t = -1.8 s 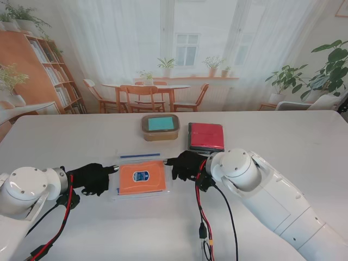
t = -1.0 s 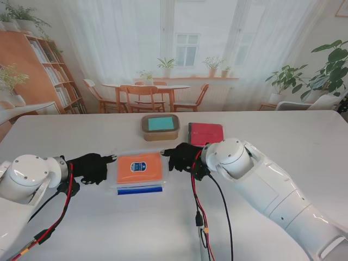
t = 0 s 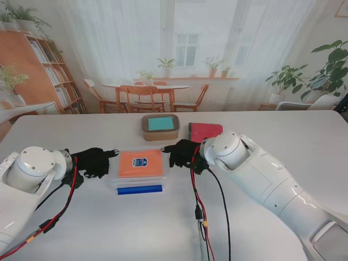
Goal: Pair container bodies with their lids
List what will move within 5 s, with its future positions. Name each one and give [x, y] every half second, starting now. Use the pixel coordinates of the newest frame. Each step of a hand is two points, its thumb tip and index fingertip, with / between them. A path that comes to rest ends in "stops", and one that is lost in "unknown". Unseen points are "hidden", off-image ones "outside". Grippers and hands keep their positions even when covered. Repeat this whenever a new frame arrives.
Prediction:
left hand: [119, 151]/[114, 156] [119, 153]/[115, 158] [120, 154]/[115, 159] [120, 156]/[115, 160] [118, 157]/[114, 162] [117, 159]/[112, 163] [115, 160]/[110, 164] [115, 161]/[110, 165] [114, 163]/[109, 167] [109, 162]/[102, 172] [108, 160]/[100, 170]
right hand: [161, 149]/[166, 153] [161, 150]/[166, 153] [162, 151]/[166, 154] [160, 152]/[165, 156] [159, 153]/[165, 157] [158, 154]/[164, 158] [158, 154]/[164, 158] [159, 155]/[165, 159] [160, 156]/[167, 163] [167, 155]/[176, 164] [172, 150]/[180, 154]

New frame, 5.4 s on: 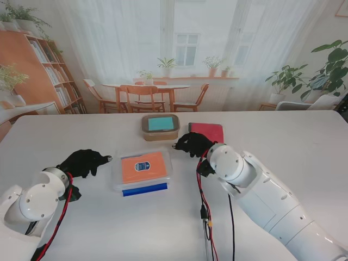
clear lid with orange label: [143, 168] [143, 168] [143, 168] [143, 168] [145, 170] [147, 172] [151, 177] [151, 179] [153, 182] [152, 183] [152, 185]
clear container with blue latches: [144, 173] [144, 173] [144, 173] [144, 174] [145, 175] [147, 178] [151, 182] [152, 184] [154, 185] [153, 187] [154, 189]
left hand: [112, 158]/[103, 162] [115, 160]/[105, 164] [113, 162]/[104, 166] [113, 163]/[104, 166] [114, 163]/[105, 167] [116, 163]/[108, 169] [119, 164]/[111, 171] [122, 166]/[115, 174] [126, 169]/[119, 176] [128, 170]/[121, 177] [130, 170]/[124, 178]
right hand: [172, 146]/[178, 142] [162, 152]/[158, 140] [158, 155]/[150, 142] [157, 160]/[150, 149] [162, 163]/[156, 151] [167, 167]/[167, 157] [171, 177]/[176, 165] [171, 185]/[178, 171] [170, 191]/[179, 180] [167, 194]/[177, 185] [164, 200]/[175, 191]

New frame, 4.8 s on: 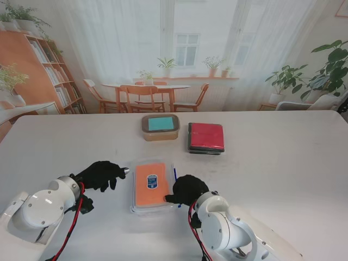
left hand: [129, 170]/[123, 178] [130, 170]/[124, 178] [127, 170]/[120, 178] [130, 174]/[121, 184] [134, 177]/[122, 189] [137, 177]/[125, 191] [140, 176]/[128, 190] [142, 176]/[129, 189] [143, 176]/[129, 189] stops
right hand: [164, 198]/[175, 189] [163, 202]/[176, 194] [178, 184]/[191, 178] [181, 180]/[194, 182] [184, 176]/[196, 186] [181, 174]/[192, 188] [176, 173]/[186, 187] [174, 172]/[184, 185] [172, 171]/[183, 182] [170, 170]/[182, 181] [170, 168]/[182, 179]

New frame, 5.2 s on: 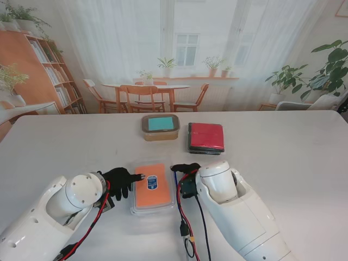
right hand: [170, 167]/[182, 178] [170, 168]/[182, 178] [169, 168]/[181, 179] [170, 167]/[181, 178] [169, 166]/[181, 178] [169, 169]/[181, 179] [170, 173]/[183, 177] [169, 176]/[185, 171] [169, 176]/[187, 167] [171, 178]/[189, 169] [171, 178]/[189, 169]

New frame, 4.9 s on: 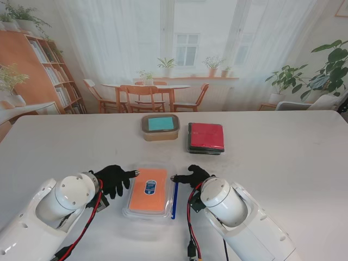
clear lid with orange label: [149, 190] [151, 190] [153, 191] [154, 192] [155, 192] [156, 192] [157, 192] stops
clear container with blue latches: [151, 193] [152, 194] [154, 194] [156, 195] [156, 195] [157, 195] [158, 196] stops
left hand: [139, 172]/[128, 188] [143, 173]/[130, 189] [145, 173]/[132, 189] [147, 173]/[134, 189] [147, 174]/[134, 190] [147, 179]/[134, 194] [148, 180]/[134, 196] stops
right hand: [171, 178]/[189, 169] [172, 179]/[190, 169] [173, 179]/[190, 169] [174, 180]/[190, 168] [172, 181]/[189, 168] [177, 177]/[194, 172] [173, 178]/[188, 176] [171, 177]/[185, 176] [170, 178]/[184, 176] [169, 179]/[185, 174] [171, 180]/[188, 173]

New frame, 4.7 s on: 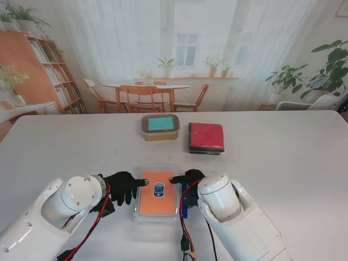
clear lid with orange label: [158, 192] [160, 192] [160, 192] [161, 190] [161, 188] [162, 186] stops
clear container with blue latches: [159, 196] [162, 195] [162, 195] [162, 194] [163, 192] [163, 190] stops
right hand: [169, 180]/[185, 173] [172, 181]/[190, 172] [173, 181]/[191, 172] [175, 179]/[192, 172] [176, 176]/[193, 171] [178, 174]/[194, 170] [178, 173]/[196, 168] [178, 172]/[198, 167] [178, 171]/[199, 166] [178, 170]/[197, 165] [179, 168]/[200, 163]

